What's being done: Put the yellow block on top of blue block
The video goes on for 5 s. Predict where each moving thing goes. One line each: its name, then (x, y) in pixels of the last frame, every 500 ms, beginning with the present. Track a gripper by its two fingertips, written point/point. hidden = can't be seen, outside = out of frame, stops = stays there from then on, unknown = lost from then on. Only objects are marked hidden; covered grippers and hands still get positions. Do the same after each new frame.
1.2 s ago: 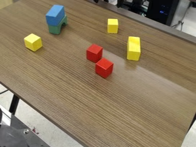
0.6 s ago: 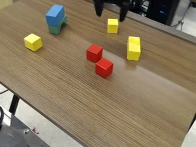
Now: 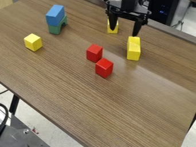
long yellow block: (134, 48) (134, 48) (134, 48) (134, 48) (133, 48) (124, 40) (103, 18) (85, 8) (70, 2) (59, 2) (55, 2)
black robot gripper: (112, 30)/(134, 37) (119, 35)/(141, 41) (122, 40)/(143, 46) (124, 46)/(146, 51) (125, 51)/(141, 55) (116, 41)/(133, 46) (95, 20)/(111, 24) (77, 10)/(94, 14) (61, 5)/(78, 8) (51, 4)/(67, 7) (47, 4)/(63, 8)

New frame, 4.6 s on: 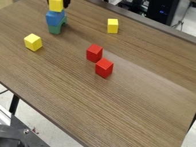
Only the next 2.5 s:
long yellow block: (57, 2) (54, 2) (53, 2) (53, 5) (53, 7) (53, 7)
black robot gripper: (49, 5)/(66, 8) (46, 4)/(62, 8) (45, 4)/(61, 8) (45, 7)/(61, 11) (44, 10)/(61, 14) (43, 12)/(61, 16)

